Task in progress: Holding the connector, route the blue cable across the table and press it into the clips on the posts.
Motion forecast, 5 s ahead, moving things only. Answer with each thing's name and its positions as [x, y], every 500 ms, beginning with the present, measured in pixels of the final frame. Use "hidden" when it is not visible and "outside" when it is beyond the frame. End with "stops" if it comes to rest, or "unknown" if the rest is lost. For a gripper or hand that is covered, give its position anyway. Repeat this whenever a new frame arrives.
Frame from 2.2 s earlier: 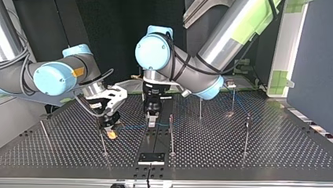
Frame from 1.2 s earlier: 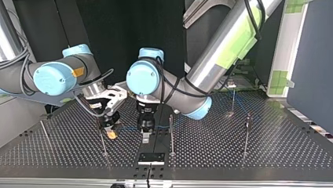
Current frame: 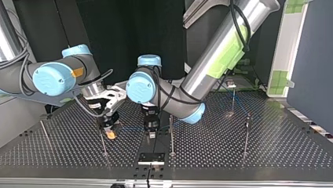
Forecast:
blue cable with connector: [194, 113] [194, 112] [193, 110] [193, 102] [193, 95] [195, 90] [198, 91] [200, 91] [199, 92] [197, 93] [194, 93]
robot's left gripper: [152, 136] [155, 134] [156, 129] [157, 120] [149, 103] [151, 96] [155, 86] [155, 84] [153, 89] [153, 90] [155, 95]
robot's right gripper: [116, 130] [116, 129] [114, 123] [112, 115] [113, 107] [114, 102] [120, 95] [122, 87] [122, 84] [118, 85] [115, 87]

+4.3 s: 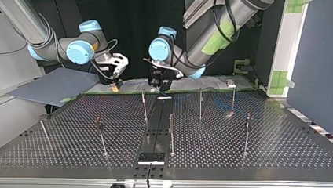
blue cable with connector: [198, 92] [195, 93] [192, 94] [189, 94] [186, 95] [184, 96] [182, 96] [183, 95] [183, 93] stops
robot's left gripper: [152, 91] [154, 90] [155, 101] [155, 107] [159, 109] [161, 111] [160, 109] [159, 104] [150, 90] [144, 84] [128, 83]
robot's right gripper: [118, 86] [117, 86] [112, 89] [106, 91] [102, 95] [96, 99] [92, 100] [93, 100] [95, 100] stops

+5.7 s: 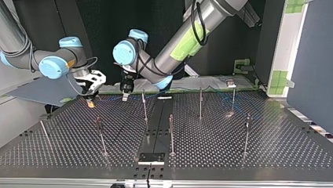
blue cable with connector: [182, 91] [182, 91] [182, 91] [182, 91] [182, 91] [179, 92] [174, 94] [170, 96] [166, 97] [165, 99] [163, 100]
robot's left gripper: [125, 97] [126, 97] [127, 100] [125, 102] [127, 101] [126, 103] [121, 109] [117, 116] [119, 122] [117, 126] [123, 138]
robot's right gripper: [95, 101] [96, 101] [97, 101] [96, 102] [96, 102] [90, 108] [79, 116] [76, 120] [71, 124] [69, 123] [64, 123]

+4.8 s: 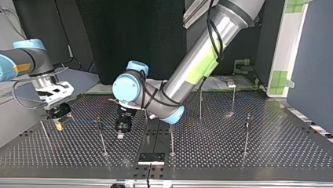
blue cable with connector: [163, 100] [162, 100] [161, 99] [161, 99] [161, 99] [158, 100] [156, 102] [155, 102] [154, 101] stops
robot's left gripper: [120, 137] [124, 134] [119, 130] [114, 127] [119, 129] [120, 134] [121, 143] [122, 141] [121, 132] [118, 124] [117, 121]
robot's right gripper: [67, 123] [63, 123] [56, 125] [61, 119] [61, 119] [56, 123] [46, 130] [43, 130] [43, 130] stops

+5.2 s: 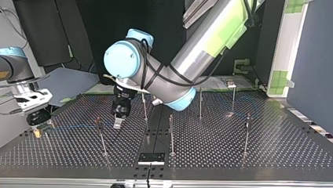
robot's left gripper: [118, 123] [121, 123] [117, 116] [118, 101] [127, 93] [139, 83] [148, 75] [154, 68] [160, 60] [168, 52] [174, 44]
robot's right gripper: [46, 130] [47, 130] [50, 130] [50, 130] [52, 130] stops

